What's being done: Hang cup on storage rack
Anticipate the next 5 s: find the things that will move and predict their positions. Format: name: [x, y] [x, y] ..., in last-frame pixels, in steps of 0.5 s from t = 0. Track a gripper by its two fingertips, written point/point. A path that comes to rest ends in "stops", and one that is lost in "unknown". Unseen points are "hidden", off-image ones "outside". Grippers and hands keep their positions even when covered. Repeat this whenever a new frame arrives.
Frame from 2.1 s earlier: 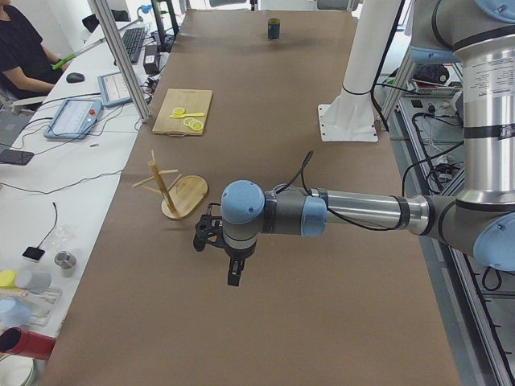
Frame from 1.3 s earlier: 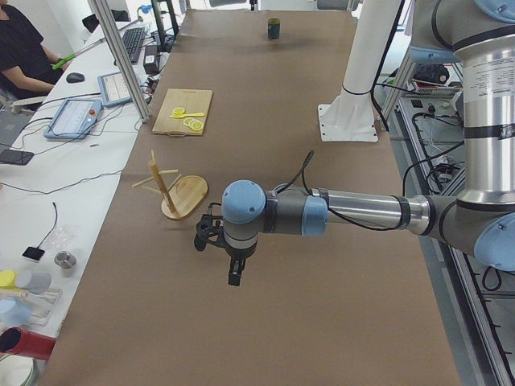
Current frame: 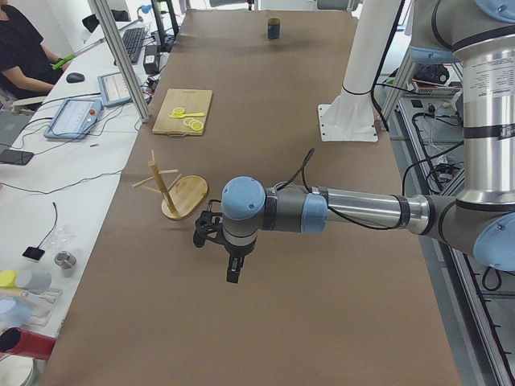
dark teal cup with yellow interior: [274, 29] [274, 29] [274, 29] [274, 29] [274, 29] [274, 29] [273, 29] [270, 28] [268, 28] [243, 17] [224, 17]
robot's right gripper: [250, 12]/[252, 6] [252, 10]/[254, 4] [267, 7]/[268, 1] [275, 10]/[277, 4] [273, 14]/[276, 8] [273, 19]/[276, 14] [274, 24]/[277, 18] [275, 25]/[276, 22] [270, 24]/[270, 24] [247, 11]/[247, 11] [221, 6]/[221, 6]

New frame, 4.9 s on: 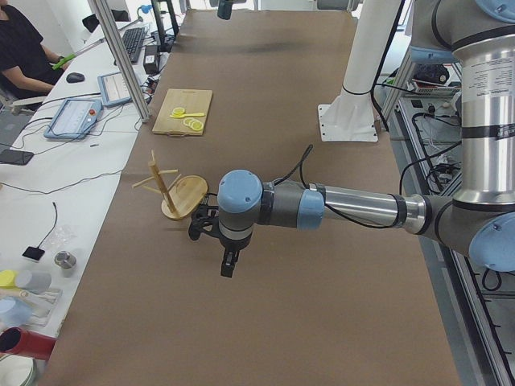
dark teal cup with yellow interior: [224, 9] [224, 38] [227, 65] [240, 86] [253, 106] [252, 109] stops
robot's left gripper: [229, 271]/[237, 241] [229, 268]/[238, 239] [230, 265]/[238, 236] [230, 266]/[238, 237] [230, 267]/[238, 237] [230, 267]/[238, 238] [226, 253]/[236, 224] [223, 187]/[239, 163] [213, 125]/[229, 105] [216, 111]/[230, 94] [230, 122]/[242, 107]
robot's right gripper: [228, 4]/[228, 4] [216, 25]/[216, 25] [224, 65]/[224, 65] [239, 90]/[239, 90] [248, 101]/[247, 101] [249, 105]/[243, 102] [250, 104]/[236, 97] [242, 90]/[230, 84] [236, 70]/[229, 64] [229, 57]/[226, 50] [227, 56]/[226, 49]

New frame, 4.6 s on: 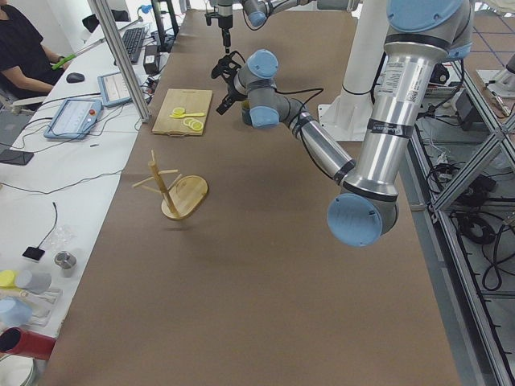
dark teal cup with yellow interior: [250, 112] [250, 112] [250, 112] [250, 112] [248, 112] [247, 112] [245, 111] [244, 109] [242, 106] [225, 96] [208, 86]
robot's left gripper: [218, 111]/[232, 95] [234, 123]/[245, 108] [255, 123]/[264, 110] [256, 122]/[265, 110] [256, 124]/[264, 113] [249, 122]/[257, 111] [244, 122]/[252, 112] [247, 117]/[254, 108] [249, 109]/[251, 106] [226, 95]/[228, 91] [214, 82]/[215, 77]

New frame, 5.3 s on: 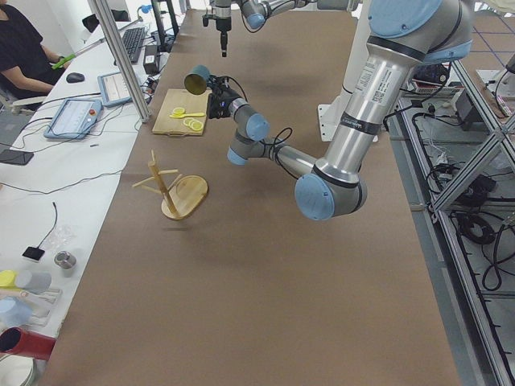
dark teal cup with yellow interior: [198, 80] [181, 95] [164, 109] [152, 120] [148, 125] [150, 134] [154, 143] [156, 151] [155, 156] [155, 160] [155, 160]
robot's left gripper: [211, 84]/[212, 79] [197, 95]/[196, 92] [178, 108]/[176, 105] [163, 117]/[161, 115] [161, 121]/[159, 119] [161, 129]/[159, 127] [165, 141]/[163, 140] [170, 147]/[168, 145] [173, 150]/[170, 149] [179, 153]/[170, 148] [186, 145]/[176, 139]

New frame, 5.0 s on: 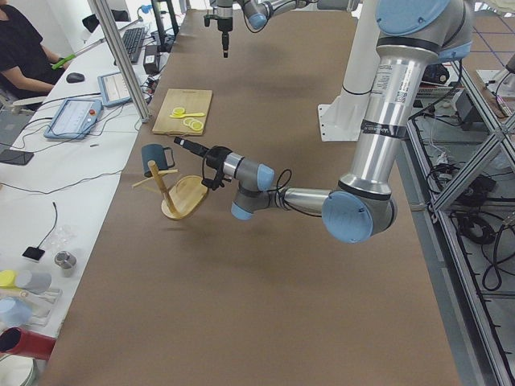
robot's left gripper: [186, 145]/[176, 139] [200, 115]/[190, 107] [201, 73]/[197, 50] [178, 58]/[188, 24] [142, 65]/[155, 35] [117, 90]/[123, 77] [104, 147]/[115, 147] [131, 236]/[152, 223] [167, 264]/[183, 240] [178, 266]/[191, 241] [192, 266]/[202, 239]
robot's right gripper: [226, 60]/[226, 54] [226, 61]/[226, 55] [227, 61]/[227, 55] [227, 61]/[227, 55] [228, 61]/[227, 55] [228, 61]/[227, 55] [228, 61]/[228, 55] [227, 60]/[227, 54] [223, 43]/[225, 37] [234, 28]/[234, 20] [247, 15]/[248, 8]

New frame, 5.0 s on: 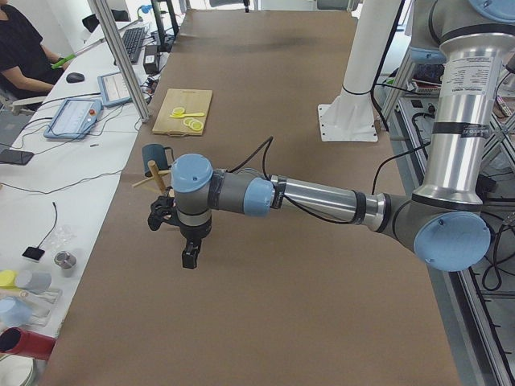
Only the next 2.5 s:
robot's left gripper: [192, 266]/[202, 239] [200, 261]/[207, 233] [203, 264]/[210, 236] stops

